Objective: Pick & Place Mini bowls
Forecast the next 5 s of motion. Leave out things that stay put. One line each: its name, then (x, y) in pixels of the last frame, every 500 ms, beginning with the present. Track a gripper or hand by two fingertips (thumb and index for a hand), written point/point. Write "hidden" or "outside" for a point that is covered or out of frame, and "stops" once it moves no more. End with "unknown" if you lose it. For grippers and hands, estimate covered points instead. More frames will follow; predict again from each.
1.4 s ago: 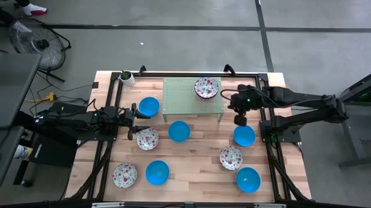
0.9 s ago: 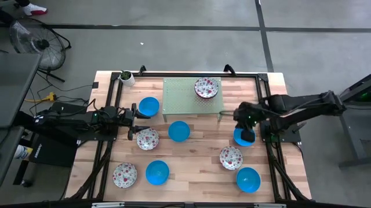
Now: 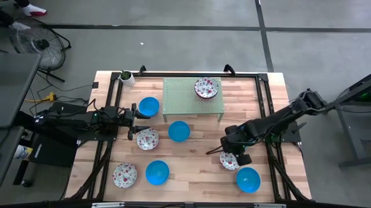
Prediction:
white floral bowl: (231, 158) (231, 158) (231, 158) (231, 158) (227, 162) (223, 165) (220, 162) (213, 155) (210, 134) (209, 113) (208, 98)
robot's right gripper: (232, 152)/(231, 151) (227, 151)/(225, 146) (225, 151)/(223, 148) (224, 151)/(223, 149) (224, 153)/(223, 153) (221, 154)/(221, 154) (218, 151)/(218, 151) (213, 144)/(213, 144) (213, 121)/(213, 121) (214, 101)/(214, 101) (214, 83)/(214, 83)

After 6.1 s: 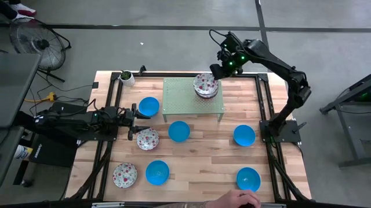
human hand: (245, 207)/(259, 206) (241, 207)/(256, 205) (238, 207)/(254, 203) (236, 207)/(253, 202) (238, 207)/(255, 203) (240, 207)/(257, 204) outside outside outside outside outside
robot's right gripper: (214, 79)/(214, 79) (216, 79)/(216, 79) (215, 79)/(215, 79) (214, 81)/(214, 81) (213, 81)/(213, 81) (213, 80)/(215, 80) (225, 85)/(228, 84) (235, 96)/(239, 93) (246, 120)/(248, 117) (240, 135)/(242, 132) (238, 143)/(239, 140)

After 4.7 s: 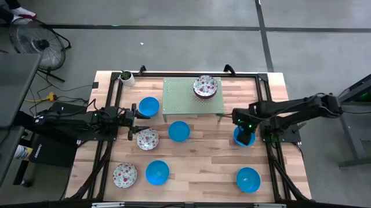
blue bowl: (244, 136) (245, 135) (245, 135) (243, 133) (242, 130) (242, 124) (239, 113) (233, 99) (222, 87) (207, 77) (193, 79)
robot's right gripper: (241, 139)/(243, 136) (237, 143)/(239, 139) (235, 143)/(236, 139) (235, 142)/(235, 140) (236, 141)/(236, 141) (239, 136)/(239, 136) (237, 121)/(237, 121) (234, 109)/(234, 109) (226, 97)/(226, 97) (209, 87)/(209, 87) (192, 91)/(192, 91)

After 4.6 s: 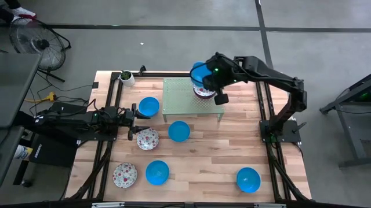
blue bowl: (203, 75) (191, 80) (180, 85) (177, 87) (179, 87) (180, 89) (181, 89) stops
robot's right gripper: (205, 87)/(205, 87) (190, 92)/(190, 92) (184, 96)/(184, 96) (180, 97)/(180, 97) (180, 98)/(180, 98) (182, 99)/(182, 99) (182, 100)/(182, 100) (183, 100)/(183, 100) (184, 101)/(184, 101) (184, 101)/(184, 101) (183, 102)/(183, 98)

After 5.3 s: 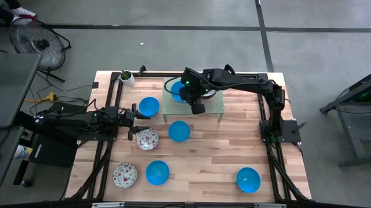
blue bowl: (248, 180) (248, 180) (248, 180) (248, 180) (248, 180) (248, 180) (248, 180) (248, 180) (248, 180) (246, 176) (236, 166)
robot's right gripper: (186, 103)/(184, 97) (200, 112)/(199, 107) (221, 126)/(220, 121) (239, 153)/(239, 149) (243, 180)/(245, 176) (237, 183)/(241, 181) (235, 182)/(239, 179) (234, 181)/(238, 179) (234, 181)/(238, 178) (236, 182)/(237, 180) (226, 173)/(226, 173)

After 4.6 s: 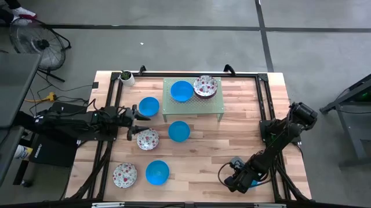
blue bowl: (246, 176) (233, 163) (225, 159) (217, 148) (213, 132) (212, 128) stops
robot's left gripper: (150, 120)/(149, 128) (150, 121)/(148, 129) (150, 119)/(147, 127) (154, 122)/(151, 130) (165, 130)/(161, 138) (185, 124)/(185, 133) (195, 117)/(197, 126) (198, 116)/(201, 125) (199, 118)/(202, 127) stops
robot's right gripper: (236, 181)/(236, 181) (223, 169)/(223, 169) (218, 169)/(218, 169) (219, 160)/(219, 160) (219, 144)/(219, 144) (215, 130)/(215, 130) (216, 132)/(216, 132) stops

